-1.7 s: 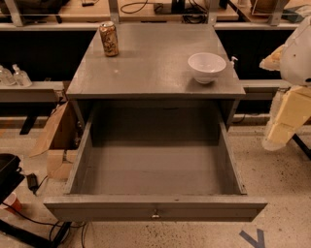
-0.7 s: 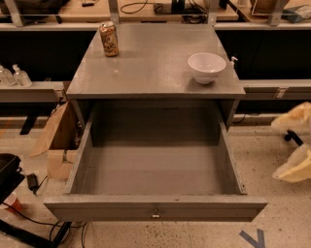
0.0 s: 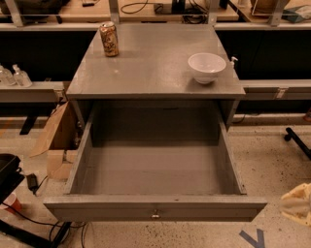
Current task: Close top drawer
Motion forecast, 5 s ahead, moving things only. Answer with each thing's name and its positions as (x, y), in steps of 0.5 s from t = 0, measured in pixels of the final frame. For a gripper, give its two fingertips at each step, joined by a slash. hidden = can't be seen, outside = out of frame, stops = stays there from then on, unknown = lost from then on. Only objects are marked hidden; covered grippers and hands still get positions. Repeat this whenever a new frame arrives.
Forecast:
gray wooden drawer: (155, 162) (155, 162) (155, 162) (155, 162) (155, 162) (156, 160) (156, 153) (155, 148) (155, 148) (155, 142) (156, 138)
robot gripper: (282, 198)/(281, 211) (280, 198)/(280, 212) (267, 212)/(267, 223) (248, 229)/(248, 235) (229, 227)/(230, 232) (214, 218)/(215, 224) (208, 207)/(209, 215) (204, 198)/(206, 207) (203, 194)/(204, 199) (203, 187)/(203, 192) (204, 180)/(205, 186)

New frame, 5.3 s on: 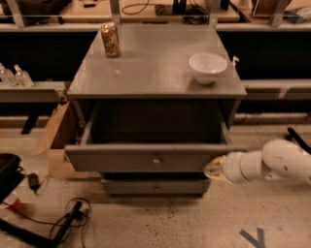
gray wooden drawer: (156, 135) (156, 131) (156, 127) (156, 125) (156, 121) stops
robot gripper: (204, 168)/(205, 173) (205, 166)/(205, 171) (205, 156)/(205, 161) (201, 147)/(202, 151) (201, 138)/(201, 142) (203, 133)/(204, 137) (206, 129)/(207, 133) (217, 135)/(218, 139) (246, 147)/(247, 152) (274, 158)/(275, 164) (285, 160)/(285, 166)

